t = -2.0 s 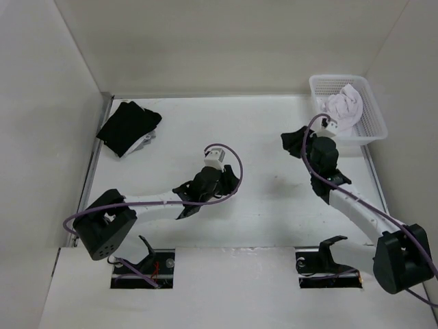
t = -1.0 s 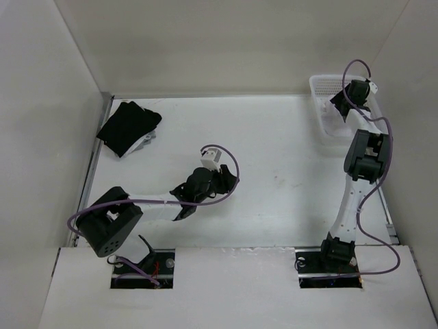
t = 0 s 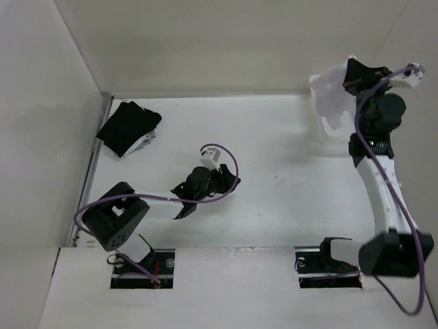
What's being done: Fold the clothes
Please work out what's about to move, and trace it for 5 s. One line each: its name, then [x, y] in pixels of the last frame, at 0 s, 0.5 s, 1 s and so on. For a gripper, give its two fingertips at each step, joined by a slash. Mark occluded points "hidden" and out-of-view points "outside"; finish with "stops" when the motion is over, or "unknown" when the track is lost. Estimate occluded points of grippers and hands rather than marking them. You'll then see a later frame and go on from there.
white tank top: [334, 95] [268, 170] [241, 179] [240, 179] [240, 179] [240, 179] [234, 178] [221, 178] [222, 178] [222, 178] [228, 176]
robot's left gripper: [232, 178]/[239, 179] [201, 161]/[208, 160] [191, 171]/[199, 168] [205, 191]/[211, 190] [209, 193]/[215, 191] [214, 191]/[215, 190] [197, 178]/[198, 177] [176, 174]/[178, 173] [179, 178]/[181, 177] [181, 179]/[182, 178] [180, 165]/[181, 164]
robot's right gripper: [352, 59]/[352, 59] [282, 96]/[282, 96] [244, 139]/[249, 140] [265, 165]/[265, 165] [265, 166]/[266, 166] [270, 164]/[274, 166] [279, 182]/[285, 185] [273, 187]/[279, 189] [266, 191]/[271, 193] [268, 193]/[268, 194] [271, 176]/[271, 176]

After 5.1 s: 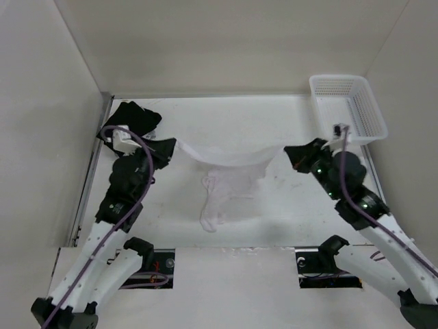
white tank top: [229, 176] [228, 159] [215, 157] [211, 87] [212, 111] [212, 160] [212, 164] [213, 147] [214, 135] stops
robot's left gripper: [172, 139]/[174, 138] [106, 109]/[106, 109] [145, 97]/[146, 96] [114, 46]/[115, 44] [143, 129]/[144, 128] [159, 192]/[160, 191] [158, 160]/[159, 159] [158, 99]/[162, 93] [167, 163]/[170, 159] stops
robot's right gripper: [287, 145]/[287, 145] [358, 103]/[358, 103] [273, 81]/[273, 81] [285, 17]/[285, 17] [280, 126]/[280, 126] [265, 221]/[265, 221] [268, 157]/[268, 157] [256, 93]/[260, 95] [260, 144]/[260, 144] [258, 157]/[261, 159] [256, 160]/[261, 164]

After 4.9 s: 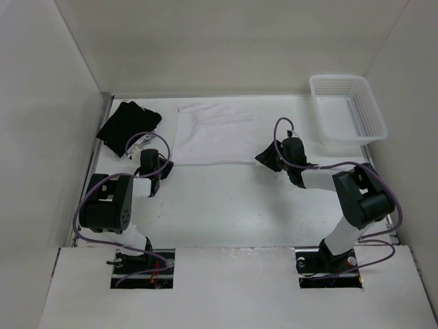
white tank top: [214, 135] [214, 135] [216, 139] [218, 172] [220, 182] [220, 167] [220, 176] [218, 181] [218, 181] [220, 180] [226, 179]
robot's left gripper: [170, 164]/[172, 162] [170, 163]/[171, 161] [172, 152]/[173, 151] [144, 138]/[145, 138] [166, 149]/[167, 148] [169, 132]/[170, 131] [167, 169]/[168, 168] [165, 184]/[167, 182] [164, 182]/[167, 179] [172, 180]/[175, 178] [179, 179]/[183, 176]
robot's right gripper: [257, 157]/[261, 160] [254, 160]/[256, 162] [259, 154]/[259, 154] [286, 145]/[286, 145] [269, 144]/[269, 144] [268, 133]/[268, 133] [270, 176]/[270, 176] [265, 197]/[268, 198] [262, 189]/[268, 192] [265, 179]/[265, 179] [238, 155]/[238, 155]

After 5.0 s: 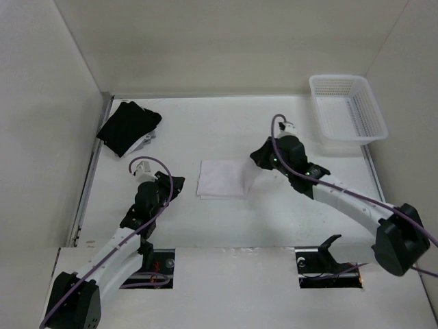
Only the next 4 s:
robot's left gripper: [179, 180]/[183, 177] [172, 173]/[175, 170] [196, 169]/[199, 167] [207, 184]/[209, 183] [203, 182]/[206, 180] [179, 173]/[188, 168] [168, 180]/[177, 173] [167, 182]/[176, 176] unknown
robot's right gripper: [251, 155]/[251, 155] [202, 176]/[205, 176] [218, 161]/[218, 161] [211, 164]/[211, 164] [209, 154]/[209, 154] [236, 132]/[240, 134] [275, 157]/[282, 160] [283, 155]/[289, 159] unknown

